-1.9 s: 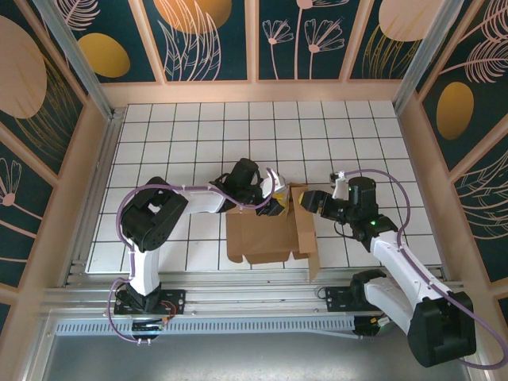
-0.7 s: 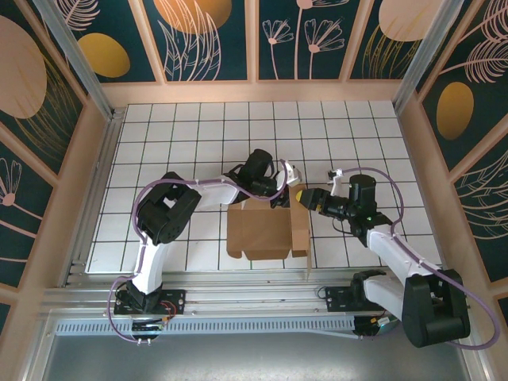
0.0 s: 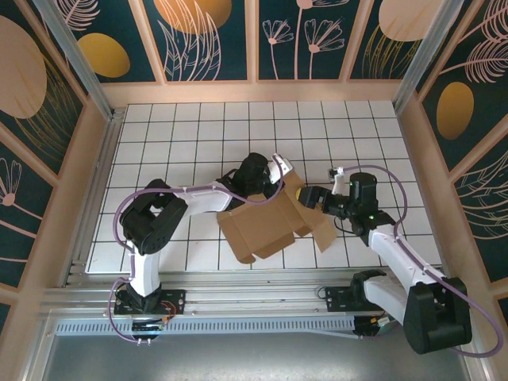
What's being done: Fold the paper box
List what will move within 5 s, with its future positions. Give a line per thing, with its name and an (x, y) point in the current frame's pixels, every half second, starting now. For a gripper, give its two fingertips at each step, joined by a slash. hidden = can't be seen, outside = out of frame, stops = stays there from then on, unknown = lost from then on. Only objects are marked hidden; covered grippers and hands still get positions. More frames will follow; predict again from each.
brown cardboard box: (273, 214) (265, 198) (262, 194) (264, 193) (264, 193) (264, 193) (264, 193) (268, 195) (276, 198) stops
robot's left gripper: (284, 177)/(285, 177) (263, 160)/(264, 160) (253, 159)/(258, 161) (251, 158)/(255, 160) (245, 157)/(255, 161) (226, 115)/(241, 115) (244, 143)/(256, 142) (253, 155)/(261, 155) (254, 159)/(265, 157) (253, 149)/(266, 146) (255, 154)/(266, 151)
robot's right gripper: (297, 193)/(311, 197) (283, 168)/(294, 169) (275, 156)/(285, 157) (275, 154)/(288, 154) (290, 135)/(306, 140) (297, 149)/(313, 160) (291, 162)/(304, 174) (291, 165)/(299, 172) (295, 157)/(303, 162) stops

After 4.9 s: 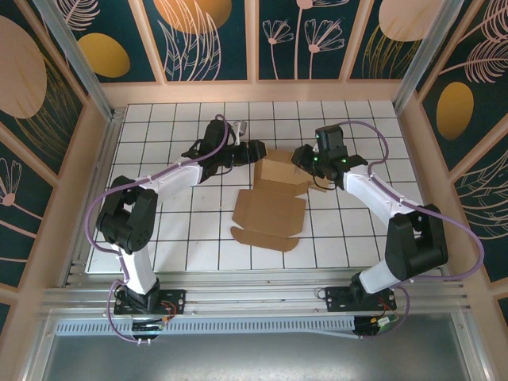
brown cardboard box: (276, 198) (277, 198) (277, 198) (279, 197) (279, 196) (280, 196) (280, 196) (283, 195) (283, 194) (286, 192) (286, 191)
robot's right gripper: (295, 158)/(301, 162) (297, 154)/(308, 160) (302, 191)/(317, 201) (299, 185)/(308, 192) (294, 183)/(301, 188) (309, 171)/(327, 174) (316, 167)/(336, 166) (318, 165)/(325, 165) (313, 164)/(317, 165) (312, 159)/(315, 160) (311, 155)/(313, 156)

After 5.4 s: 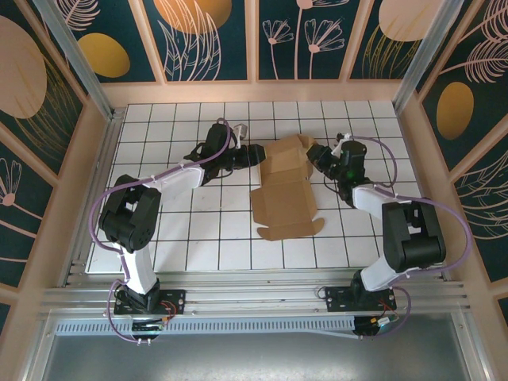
brown cardboard box: (286, 188) (284, 189) (279, 185) (272, 178) (266, 172) (264, 173) (262, 174) (259, 177) (258, 179) (257, 179) (254, 183)
robot's left gripper: (256, 158)/(266, 155) (252, 154)/(265, 151) (243, 144)/(260, 143) (250, 162)/(263, 164) (282, 191)/(286, 191) (284, 197)/(288, 197) (285, 196)/(288, 196) (285, 196)/(290, 196) (279, 185)/(287, 186) (234, 144)/(246, 141) (229, 138)/(241, 133)
robot's right gripper: (307, 150)/(308, 151) (305, 151)/(308, 152) (305, 163)/(306, 163) (307, 156)/(308, 156) (306, 158)/(306, 158) (305, 157)/(306, 157) (294, 157)/(294, 157) (288, 162)/(289, 162) (289, 163)/(289, 163) (288, 163)/(288, 163) (284, 164)/(284, 164)

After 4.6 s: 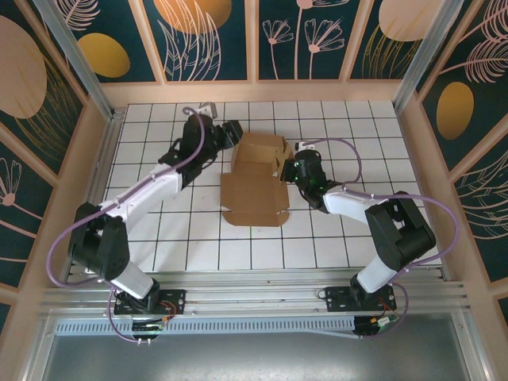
robot's left gripper: (226, 131)/(238, 126) (227, 142)/(239, 137) (228, 149)/(238, 144) (227, 148)/(236, 143) (227, 148)/(236, 143) (228, 148)/(237, 144) (229, 148)/(238, 144) (229, 149)/(238, 144) (230, 149)/(239, 145) (230, 149)/(240, 145) (218, 142)/(234, 135)
robot's right gripper: (288, 163)/(288, 163) (283, 164)/(283, 164) (281, 163)/(281, 163) (267, 160)/(271, 160) (269, 159)/(281, 157) (287, 165)/(300, 156) (268, 156)/(279, 149) (266, 152)/(272, 149) (269, 148)/(273, 147) (269, 147)/(272, 146) (273, 150)/(274, 150)

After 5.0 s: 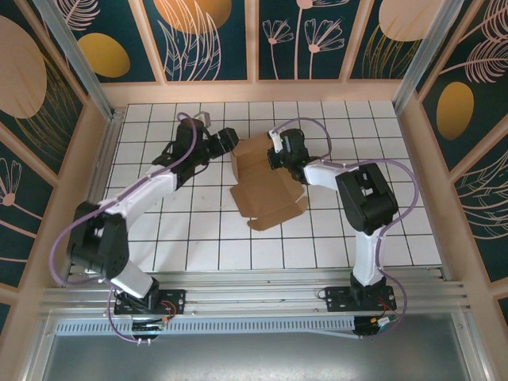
brown cardboard box: (265, 183) (323, 169) (309, 160) (301, 165) (298, 167) (292, 159) (283, 148) (274, 138) (274, 138) (274, 138) (270, 130)
robot's left gripper: (219, 143)/(234, 135) (189, 134)/(211, 133) (193, 142)/(214, 140) (212, 146)/(229, 145) (249, 154)/(264, 159) (245, 164)/(261, 173) (230, 161)/(250, 166) (217, 143)/(236, 144) (224, 130)/(243, 133) (228, 125)/(243, 127) (236, 133)/(239, 133)
robot's right gripper: (273, 150)/(274, 149) (296, 143)/(296, 141) (275, 172)/(272, 163) (270, 171)/(268, 159) (315, 166)/(329, 171) (304, 190)/(314, 198) (299, 162)/(310, 164) (308, 140)/(324, 141) (303, 124)/(311, 121) (298, 118)/(302, 115) (294, 123)/(295, 122)

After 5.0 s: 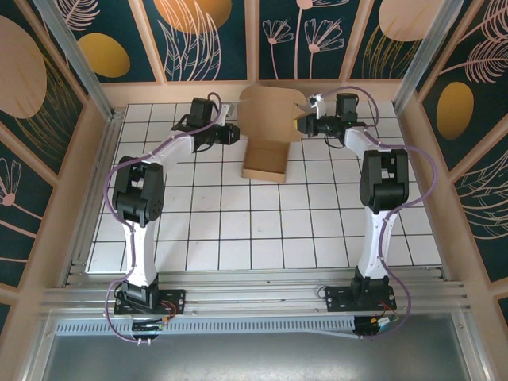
brown cardboard box: (270, 130) (260, 138) (261, 137) (261, 137) (259, 138) (259, 137) (259, 136) (260, 135) (265, 142) (270, 149) (270, 156)
robot's left gripper: (236, 133)/(239, 133) (227, 129)/(242, 132) (223, 114)/(236, 121) (228, 123)/(238, 128) (227, 114)/(237, 123) (234, 118)/(237, 121) (234, 122)/(234, 122) (236, 123)/(236, 123) (242, 132)/(242, 132) (245, 137)/(245, 137) (245, 145)/(245, 145)
robot's right gripper: (294, 123)/(295, 122) (286, 129)/(287, 129) (287, 125)/(287, 124) (286, 127)/(286, 126) (285, 128)/(285, 128) (284, 128)/(285, 128) (280, 126)/(281, 126) (281, 123)/(281, 123) (284, 128)/(285, 128) (287, 136)/(287, 136) (285, 143)/(287, 143)

